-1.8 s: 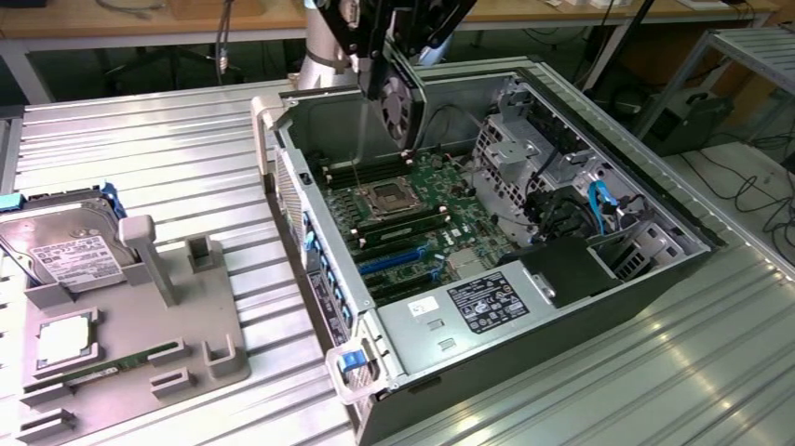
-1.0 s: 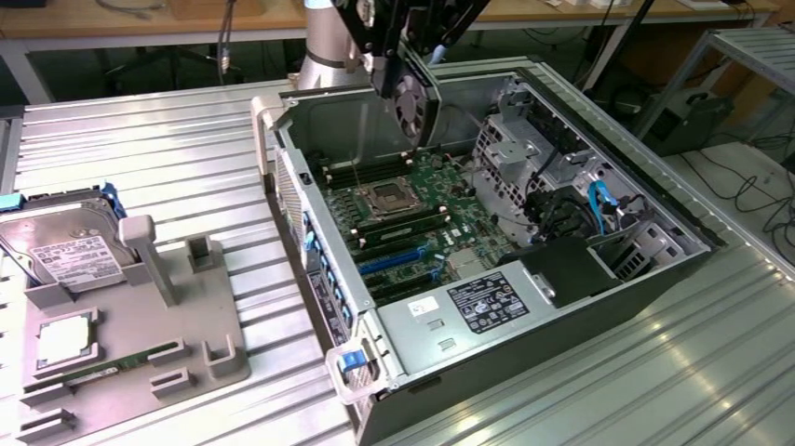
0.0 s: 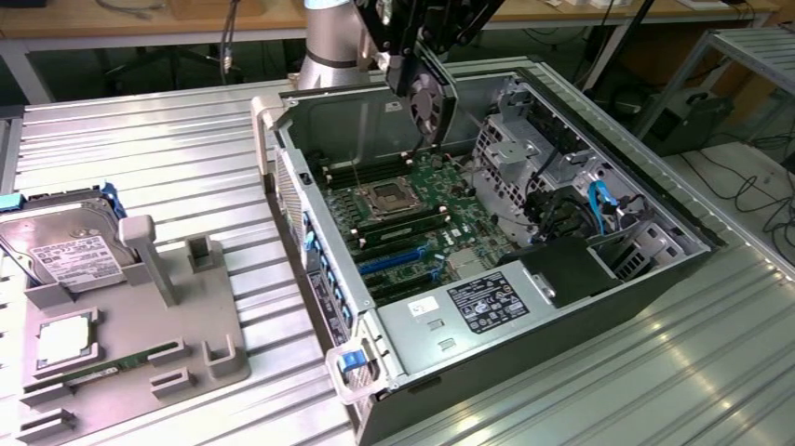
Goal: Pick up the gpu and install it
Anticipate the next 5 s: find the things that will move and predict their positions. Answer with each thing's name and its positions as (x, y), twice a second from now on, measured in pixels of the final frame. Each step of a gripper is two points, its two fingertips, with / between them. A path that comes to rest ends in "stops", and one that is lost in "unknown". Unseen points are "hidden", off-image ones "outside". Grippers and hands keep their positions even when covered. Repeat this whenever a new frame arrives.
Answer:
graphics card with black fan: (421, 78) (433, 76) (449, 73) (465, 71) (479, 69) (487, 68) stops
gripper: (419, 88)/(400, 90) (429, 86)/(411, 89) (446, 84)/(429, 86) (462, 82)/(446, 84) (479, 80)/(463, 82) (496, 78)/(480, 80) stops

